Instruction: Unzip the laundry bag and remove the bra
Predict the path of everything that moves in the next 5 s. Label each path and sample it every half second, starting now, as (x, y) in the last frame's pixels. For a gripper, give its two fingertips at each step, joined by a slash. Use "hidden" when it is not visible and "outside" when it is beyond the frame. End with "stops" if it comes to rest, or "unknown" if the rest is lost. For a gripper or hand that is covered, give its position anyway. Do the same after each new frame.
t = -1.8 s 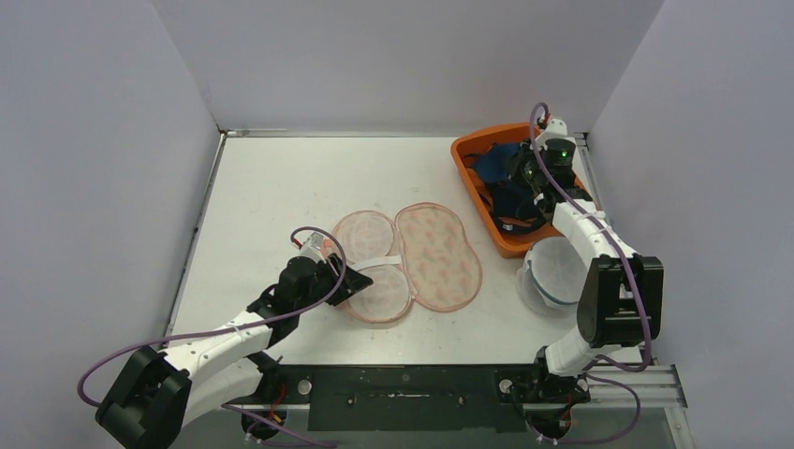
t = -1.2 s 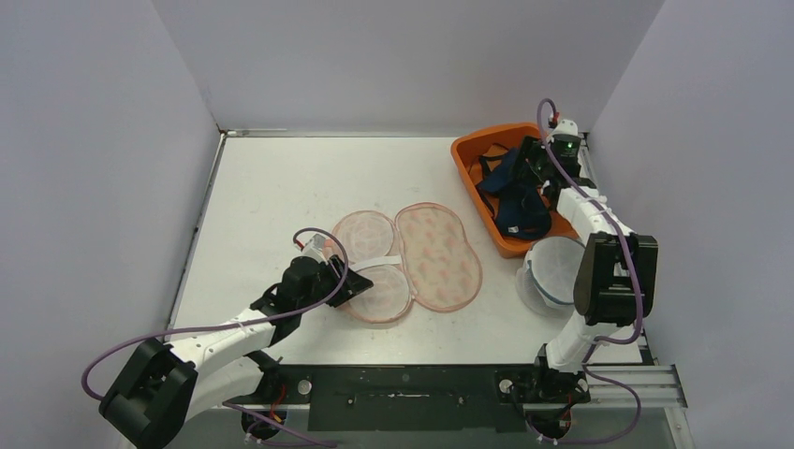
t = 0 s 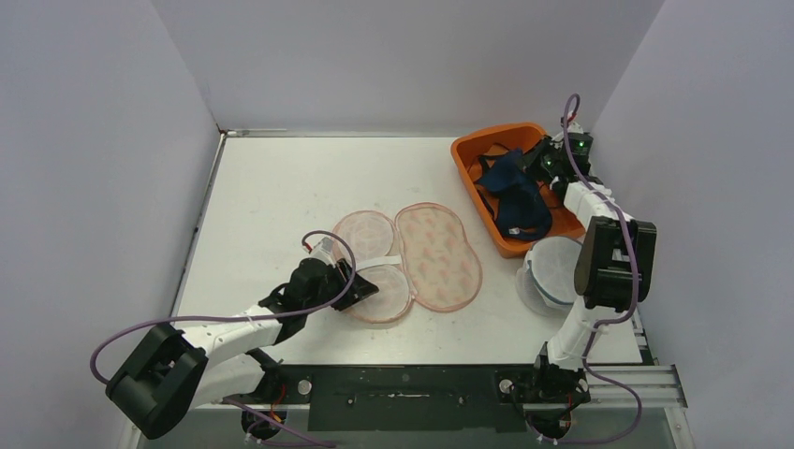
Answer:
navy blue bra: (515, 193) (511, 184) (512, 190) (512, 190) (512, 190) (510, 184) (508, 176) (507, 182) stops
robot's right gripper: (515, 160)/(515, 160) (512, 148)/(513, 148) (509, 160)/(524, 162) (520, 114)/(545, 124) (489, 154)/(509, 164) (504, 160)/(505, 161) (509, 137)/(510, 137) (501, 150)/(510, 150) (522, 150)/(546, 154) (516, 175)/(532, 179) (511, 181)/(527, 184)

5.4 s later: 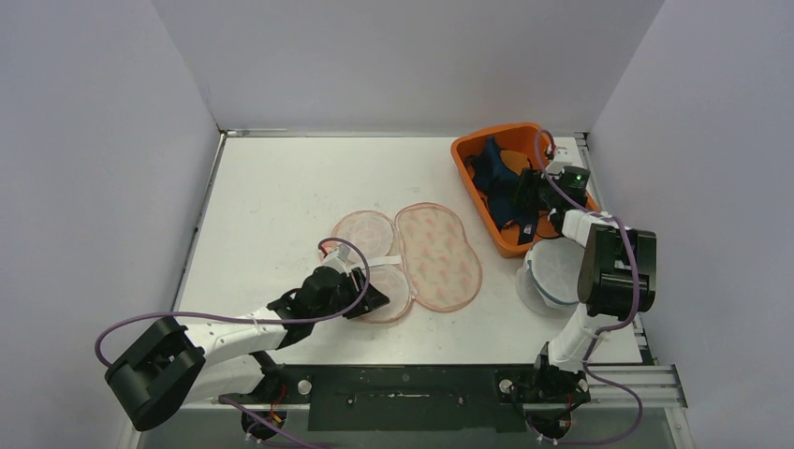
robot's right gripper: (510, 192)/(531, 193) (520, 193)/(520, 193) (527, 178)/(541, 180) (515, 169)/(528, 173) (523, 202)/(523, 202) (521, 179)/(542, 186) (489, 170)/(510, 170) (505, 172)/(507, 172) (523, 181)/(535, 183) (538, 152)/(553, 157) (518, 174)/(520, 176)

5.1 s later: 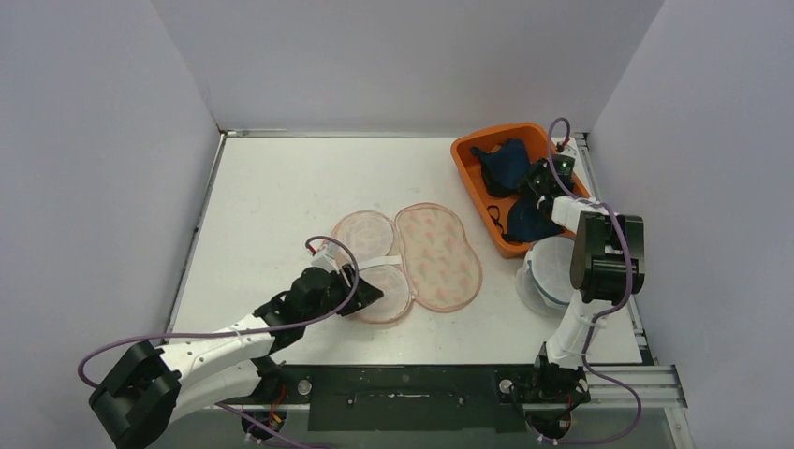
pink patterned mesh laundry bag: (406, 263) (406, 263) (406, 263) (405, 263) (403, 264) (400, 264) (392, 268) (386, 273) (382, 280) stops
robot's left gripper: (373, 296)/(382, 292) (349, 287)/(359, 283) (322, 294)/(346, 283) (328, 308)/(348, 298) (331, 301)/(350, 291) (330, 303)/(349, 293) (331, 303)/(352, 293) (347, 297)/(365, 288) (327, 286)/(348, 274) (328, 284)/(352, 274) (338, 273)/(363, 269)
robot's right gripper: (515, 181)/(517, 182) (507, 145)/(525, 153) (430, 220)/(457, 218) (449, 277)/(473, 282) (473, 276)/(484, 281) (474, 278)/(474, 279) (454, 265)/(454, 265) (394, 261)/(395, 261) (366, 287)/(367, 286) (368, 293)/(388, 272) (410, 309)/(432, 301)

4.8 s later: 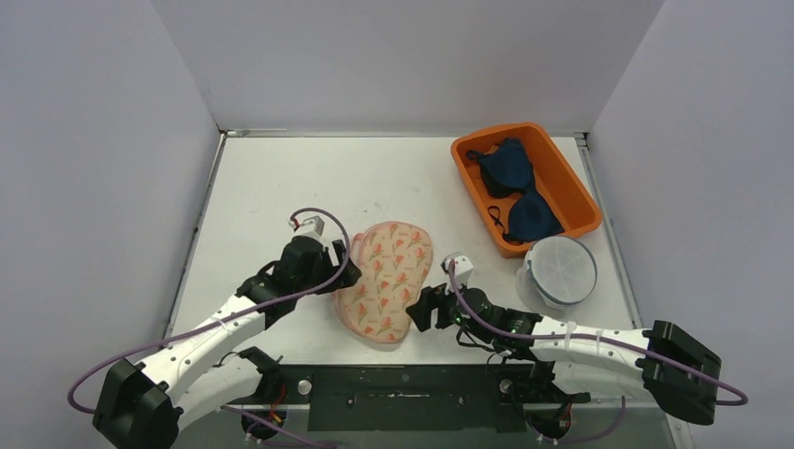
pink patterned mesh laundry bag: (383, 282) (383, 282) (399, 278) (406, 277) (406, 277) (406, 277) (406, 277) (401, 279) (391, 281) (379, 285) (370, 288)
robot's left gripper: (336, 278)/(359, 272) (337, 292)/(360, 289) (370, 310)/(386, 307) (355, 291)/(373, 284) (367, 276)/(379, 269) (377, 282)/(387, 276) (387, 281)/(387, 281) (383, 263)/(383, 263) (359, 287)/(359, 287) (344, 295)/(350, 293) (347, 271)/(355, 267)
robot's right gripper: (407, 307)/(429, 298) (413, 305)/(434, 300) (421, 299)/(441, 299) (426, 293)/(446, 294) (424, 292)/(444, 292) (424, 292)/(444, 292) (426, 290)/(445, 290) (430, 288)/(449, 289) (427, 290)/(446, 290) (397, 302)/(410, 300) (393, 303)/(411, 300)

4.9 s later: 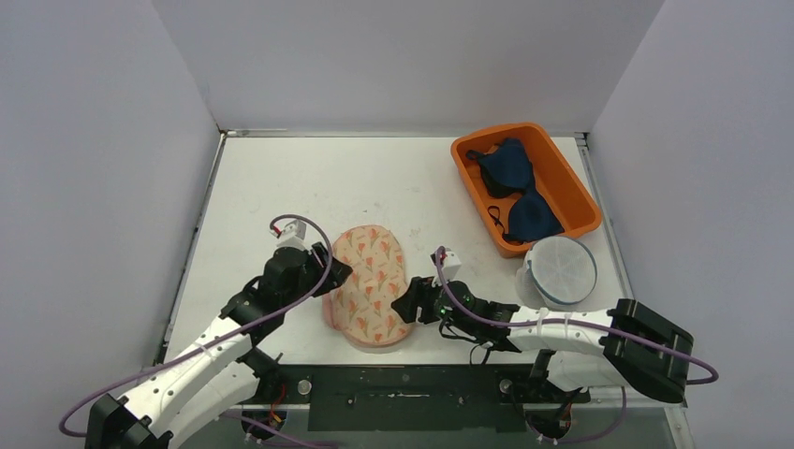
pink patterned mesh laundry bag: (370, 288) (370, 288) (369, 288) (369, 283) (369, 259) (373, 252) (373, 252) (373, 252) (367, 242) stops
robot's left gripper: (340, 274)/(351, 269) (354, 287)/(357, 286) (350, 291)/(353, 289) (346, 290)/(352, 287) (338, 281)/(347, 276) (333, 282)/(352, 270) (346, 278)/(358, 266) (342, 279)/(353, 266) (337, 280)/(349, 264) (343, 267)/(355, 251) (351, 260)/(358, 246)
robot's right gripper: (393, 303)/(410, 300) (396, 316)/(416, 316) (392, 323)/(409, 330) (402, 309)/(403, 309) (413, 267)/(425, 264) (418, 265)/(449, 258) (414, 302)/(437, 302) (412, 284)/(423, 290) (415, 248)/(420, 251) (409, 232)/(434, 239) (424, 246)/(450, 250)

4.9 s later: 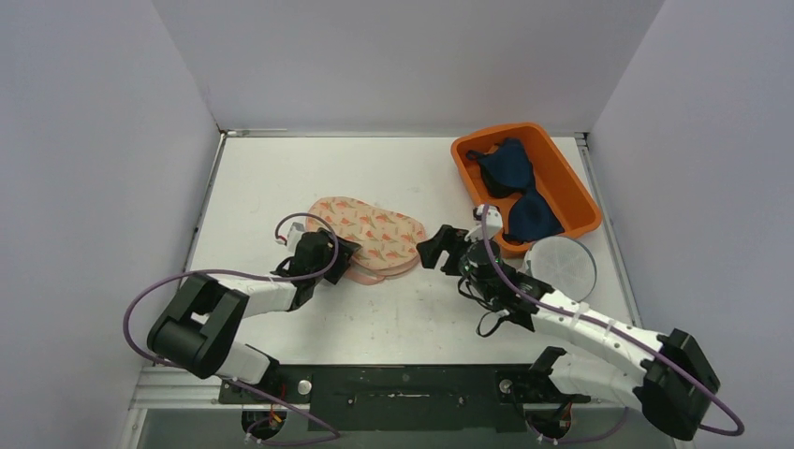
pink patterned mesh laundry bag: (365, 238) (364, 236) (359, 208) (352, 173) stops
robot's left gripper: (350, 262)/(358, 246) (355, 251)/(355, 251) (351, 181)/(351, 181) (346, 183)/(346, 183) (341, 192)/(345, 178) (335, 133)/(336, 131) (333, 167)/(333, 167) (330, 162)/(330, 162) (373, 154)/(373, 154) (372, 175)/(372, 175) (377, 184)/(395, 174)
robot's right gripper: (420, 244)/(447, 247) (451, 252)/(476, 257) (452, 272)/(477, 275) (451, 276)/(475, 278) (449, 277)/(474, 278) (446, 276)/(470, 276) (445, 274)/(469, 274) (445, 275)/(469, 274) (447, 274)/(472, 274) (449, 269)/(476, 267) (478, 230)/(514, 233)

